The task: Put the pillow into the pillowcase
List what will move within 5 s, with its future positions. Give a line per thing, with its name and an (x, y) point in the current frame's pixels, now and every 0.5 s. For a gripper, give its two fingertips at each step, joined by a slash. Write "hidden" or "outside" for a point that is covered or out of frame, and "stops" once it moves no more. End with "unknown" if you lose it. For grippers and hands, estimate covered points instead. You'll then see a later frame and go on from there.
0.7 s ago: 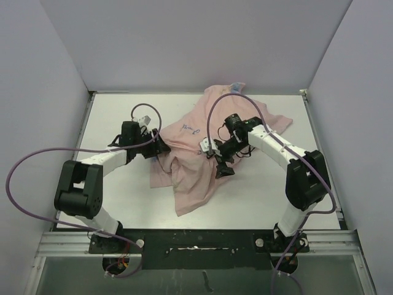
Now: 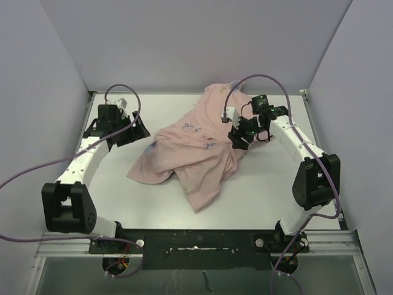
pink and purple Elsa pillowcase: (204, 143) (206, 142) (208, 141) (211, 135) (208, 136) (203, 154) (209, 146) (214, 139) (205, 140) (169, 147) (168, 147)
robot's left gripper: (134, 140)/(149, 135) (144, 158)/(155, 148) (162, 182)/(173, 168) (172, 158)/(181, 145) (159, 151)/(174, 141) (123, 130)/(144, 125) (121, 139)/(141, 131) (152, 150)/(165, 142) (157, 150)/(167, 143) (112, 143)/(127, 134) (103, 147)/(122, 140)
robot's right gripper: (233, 147)/(236, 135) (240, 133)/(249, 120) (227, 169)/(222, 149) (233, 161)/(229, 141) (226, 150)/(226, 149) (222, 124)/(222, 122) (212, 103)/(224, 87) (249, 101)/(264, 89) (250, 137)/(259, 131) (237, 138)/(246, 124) (253, 131)/(268, 117)

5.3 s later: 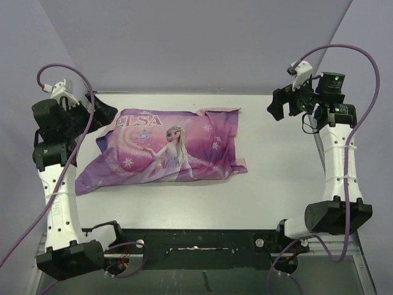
robot's left gripper: (96, 117)/(116, 109) (106, 109)/(122, 100) (105, 111)/(121, 103) (102, 117)/(120, 109) (103, 119)/(121, 111) (104, 119)/(121, 112) stops

